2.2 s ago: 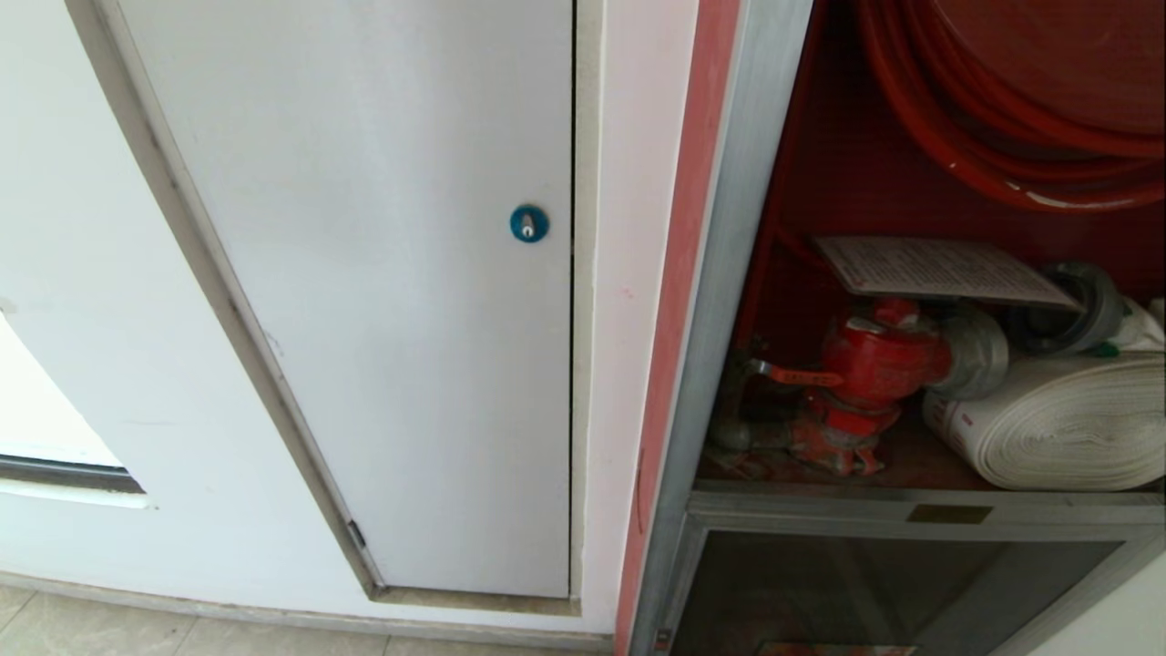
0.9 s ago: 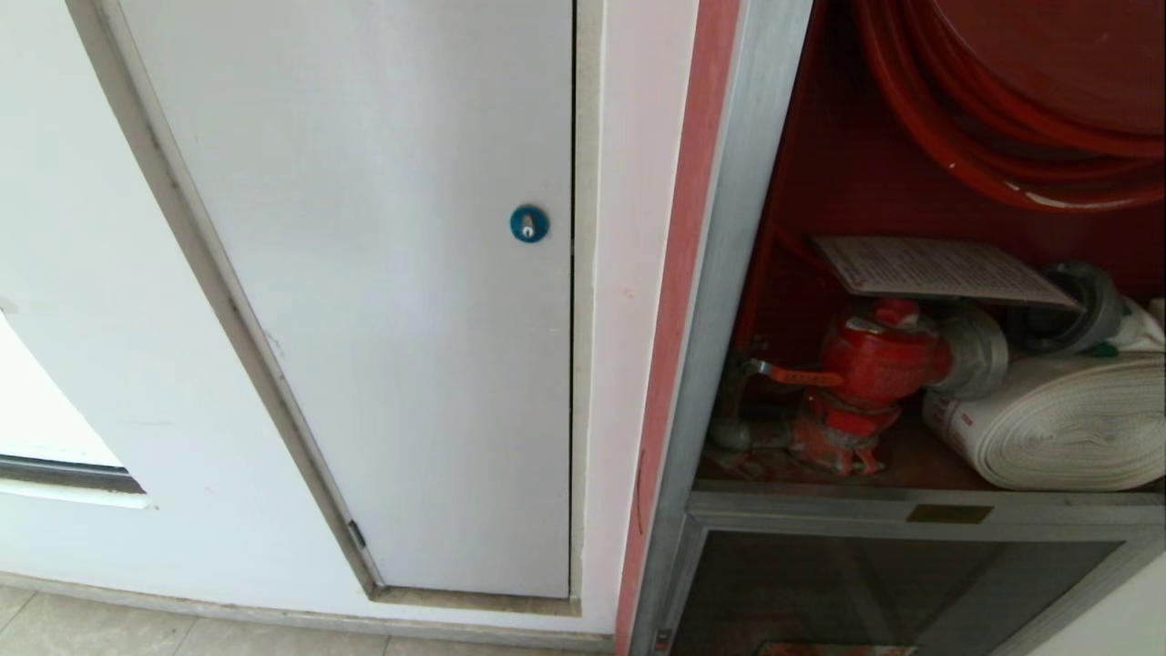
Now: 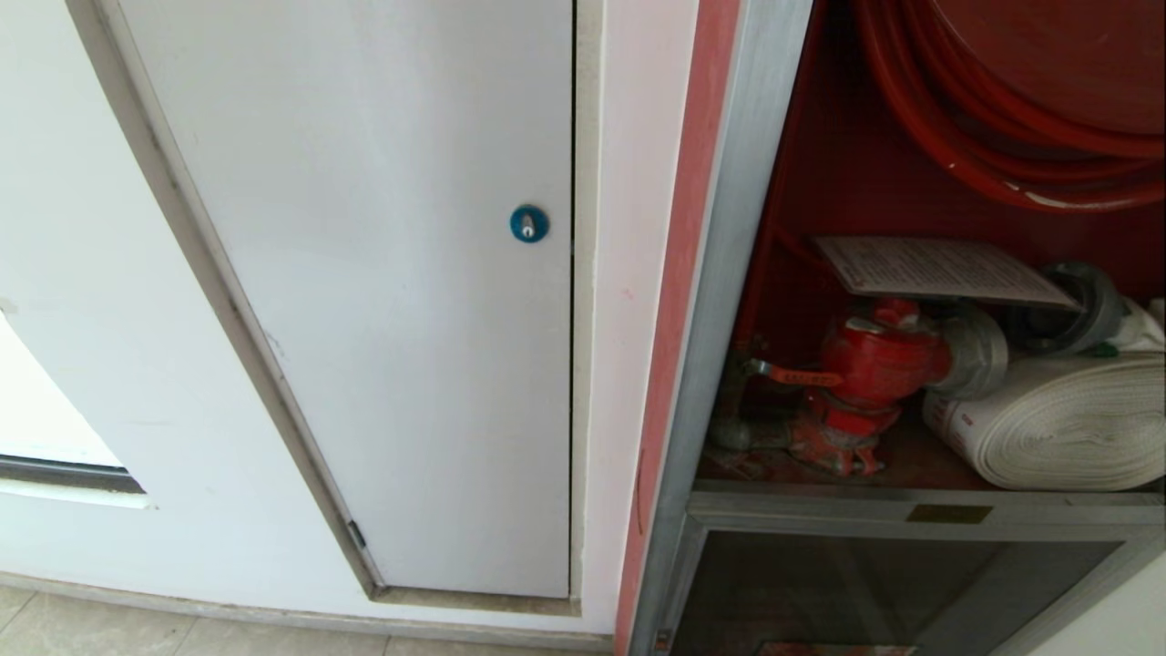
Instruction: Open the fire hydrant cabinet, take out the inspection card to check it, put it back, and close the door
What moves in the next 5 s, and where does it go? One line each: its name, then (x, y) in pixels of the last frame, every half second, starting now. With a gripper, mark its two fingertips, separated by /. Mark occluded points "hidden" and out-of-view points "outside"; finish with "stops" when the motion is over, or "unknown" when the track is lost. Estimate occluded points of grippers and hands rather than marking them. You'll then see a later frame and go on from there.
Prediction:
frosted glass cabinet door with metal frame: hidden hidden hidden hidden hidden (1149, 445) (1131, 397) (1114, 348) (1105, 324) stops

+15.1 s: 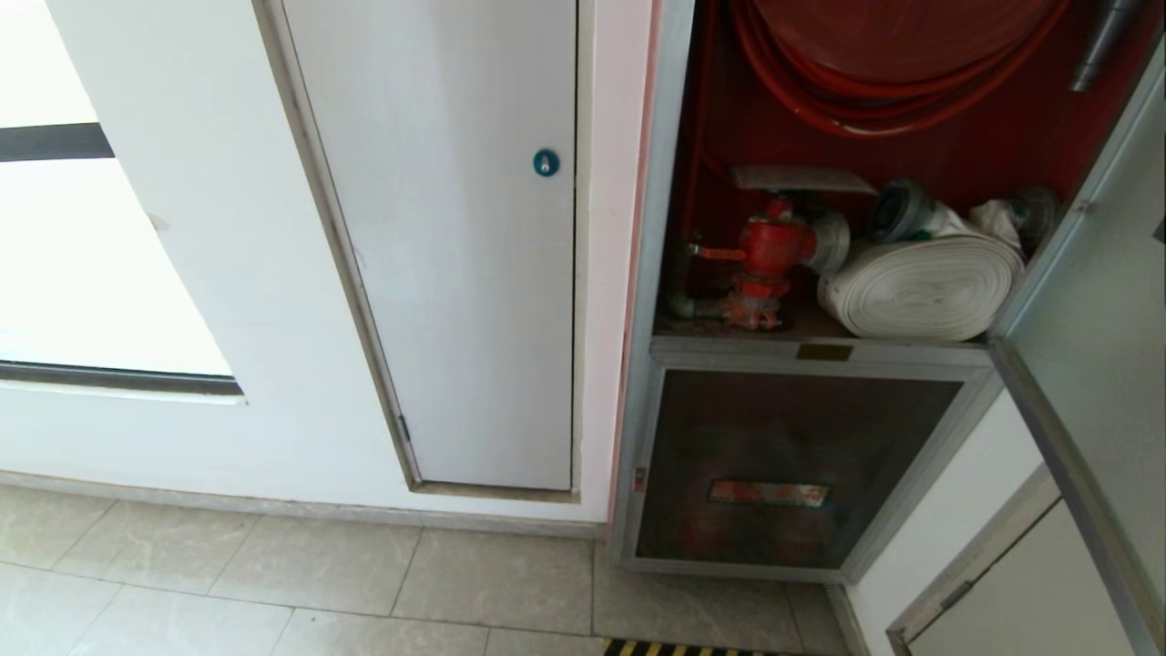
frosted glass cabinet door with metal frame: (1104, 352) (1103, 357) (1103, 362) (1099, 370) (1090, 369) (1078, 361) (1061, 325) (1018, 280) (964, 234) (914, 191) (906, 183)
black robot gripper: outside outside outside outside outside outside outside outside outside (902, 155)/(906, 146) (876, 156)/(879, 148)

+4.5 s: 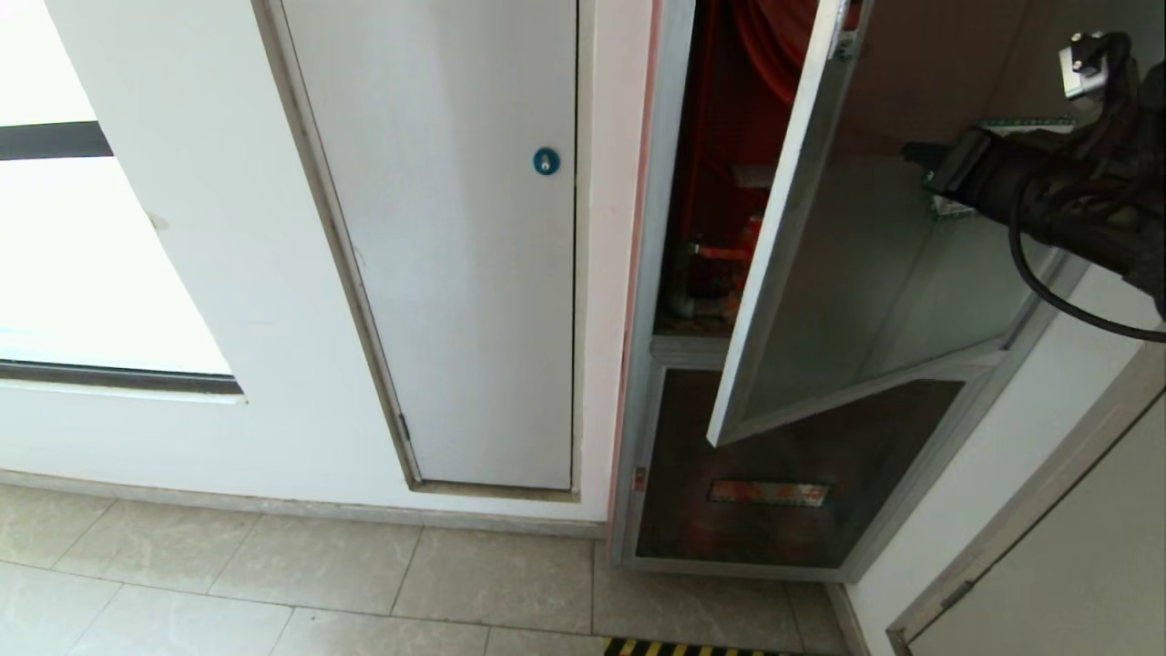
frosted glass cabinet door with metal frame: (915, 191) (907, 184) (898, 176) (891, 169) stops
black robot gripper: (904, 155)/(907, 146) (878, 156)/(881, 148) (852, 157)/(855, 150) (831, 156)/(835, 149) (895, 118)/(899, 109) (1055, 100)/(1060, 88) outside outside outside outside outside

